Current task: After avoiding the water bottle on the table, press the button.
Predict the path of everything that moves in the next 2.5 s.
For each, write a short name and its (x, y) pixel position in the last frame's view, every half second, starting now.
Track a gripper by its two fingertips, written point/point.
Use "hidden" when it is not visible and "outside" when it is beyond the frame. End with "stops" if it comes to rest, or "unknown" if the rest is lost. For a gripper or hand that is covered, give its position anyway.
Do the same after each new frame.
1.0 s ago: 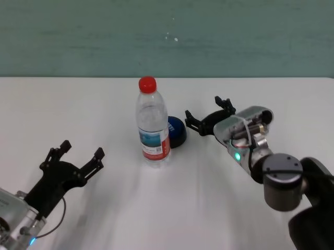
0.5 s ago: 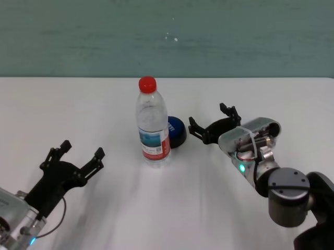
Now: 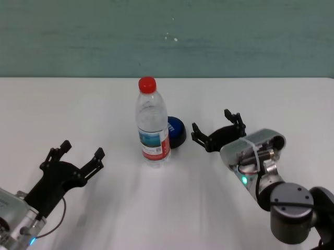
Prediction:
robot's right gripper: (191, 122)/(221, 109) (195, 128)/(226, 116) (198, 131)/(230, 120) stops

